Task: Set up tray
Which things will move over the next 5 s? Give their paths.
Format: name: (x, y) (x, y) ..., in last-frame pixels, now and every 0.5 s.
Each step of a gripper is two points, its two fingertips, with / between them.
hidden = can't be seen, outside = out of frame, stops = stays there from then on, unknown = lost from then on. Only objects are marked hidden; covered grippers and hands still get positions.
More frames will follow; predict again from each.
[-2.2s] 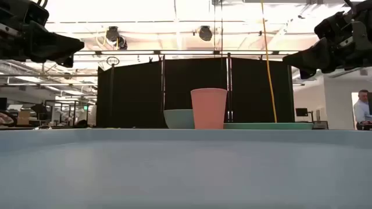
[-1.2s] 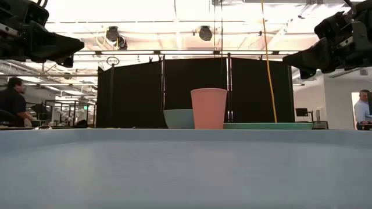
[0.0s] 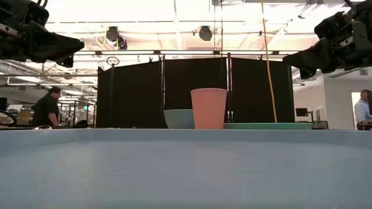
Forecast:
robot's left gripper: (83, 44)/(79, 42) (83, 44)/(79, 42) (83, 44)/(79, 42) (84, 36)/(80, 34) (84, 33)/(80, 29) (90, 39)/(88, 37) (92, 44)/(90, 42) (92, 44)/(90, 42) (92, 47)/(90, 45) stops
robot's right gripper: (285, 78)/(285, 78) (285, 78)/(285, 78) (285, 78)/(285, 78) (285, 78)/(285, 78) (284, 68)/(284, 68) (279, 68)/(281, 69) (269, 87)/(276, 87) (267, 121)/(274, 121) (265, 130)/(271, 130) (270, 141)/(276, 141) (274, 140)/(275, 140)

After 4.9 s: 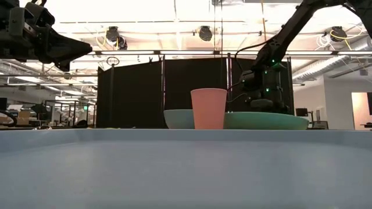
green plate: (262, 122) (267, 118) (267, 105) (260, 54) (288, 26) (301, 96) (308, 139) (305, 139) (299, 137) stops
robot's right gripper: (273, 140)/(274, 140) (277, 131)/(277, 131) (283, 104)/(283, 104) (264, 67)/(264, 67) (266, 55)/(266, 55) (274, 114)/(274, 114) (281, 132)/(281, 132) (280, 132)/(276, 133) (285, 109)/(280, 113) (255, 47)/(255, 47) (271, 56)/(271, 56)

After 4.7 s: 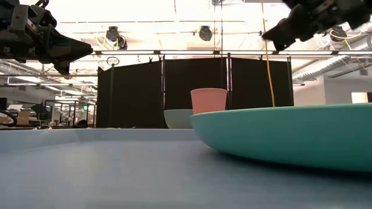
blue bowl: (184, 119) (184, 119) (184, 119) (184, 119) (184, 119) (184, 119) (184, 119) (185, 118) (191, 103) (206, 46) (255, 40)
robot's left gripper: (92, 50)/(90, 47) (96, 60)/(95, 57) (115, 71)/(116, 70) (164, 66)/(166, 66) (181, 96)/(186, 98) (182, 109)/(187, 112) (181, 118)/(187, 123) (183, 121)/(184, 122) (188, 96)/(188, 96) (201, 49)/(201, 49) (252, 51)/(252, 51)
robot's right gripper: (264, 39)/(264, 39) (274, 59)/(273, 59) (279, 63)/(279, 63) (285, 53)/(285, 53) (285, 48)/(285, 48) (285, 53)/(285, 54) stops

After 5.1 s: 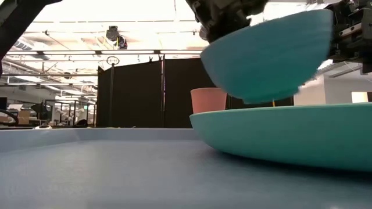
blue bowl: (268, 56) (300, 64) (320, 75) (325, 78) (325, 79) (323, 82) stops
robot's left gripper: (258, 66)/(258, 66) (280, 72)/(280, 72) (287, 95)/(287, 95) (293, 103)/(295, 101) (292, 105)/(296, 103) (293, 103)/(301, 99) (248, 41)/(247, 38) (179, 0)/outside (113, 24)/(113, 23) (101, 52)/(101, 52) (100, 59)/(100, 58)
robot's right gripper: (285, 56)/(284, 57) (283, 58)/(283, 58) (283, 62)/(283, 62) (283, 65)/(282, 65) (283, 65)/(282, 66) (283, 66)/(282, 66) (283, 66)/(283, 66) (283, 67)/(283, 68) (283, 67)/(283, 67) (283, 68)/(283, 68) (284, 75)/(284, 75)

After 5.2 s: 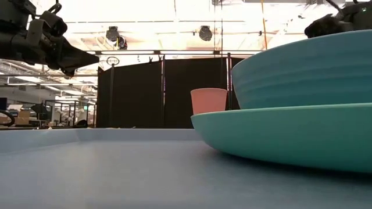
pink cup: (209, 110) (209, 110) (209, 110) (209, 110) (209, 110) (210, 110) (203, 98) (185, 19) (173, 57) (169, 93) (176, 100)
robot's right gripper: (276, 75)/(276, 75) (241, 65)/(241, 65) (199, 65)/(199, 67) (197, 76)/(194, 80) (209, 103)/(206, 104) (209, 112)/(208, 112) (200, 94)/(200, 94) (184, 28)/(184, 28) (161, 50)/(161, 50) (162, 86)/(162, 86) (172, 100)/(172, 100)

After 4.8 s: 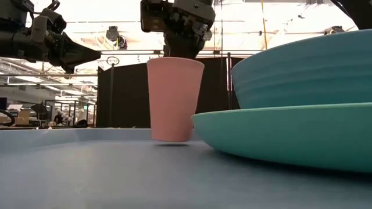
pink cup: (174, 98) (179, 102) (171, 101) (163, 102) stops
robot's left gripper: (101, 55)/(101, 54) (101, 55)/(101, 54) (101, 55)/(101, 54) (101, 55)/(101, 54) (101, 55)/(100, 54) (101, 60)/(101, 59) (99, 87)/(100, 87) (109, 107)/(111, 107) (100, 120)/(106, 123) (88, 132)/(90, 133) (96, 135)/(98, 135)
robot's right gripper: (168, 94)/(168, 94) (171, 103)/(171, 103) (161, 100)/(161, 100) (162, 99)/(162, 101) (178, 40)/(175, 48) (229, 7)/(229, 8) (252, 66)/(252, 66) (254, 71)/(254, 71) (257, 73)/(257, 73) (261, 80)/(261, 80) (262, 82)/(262, 82)

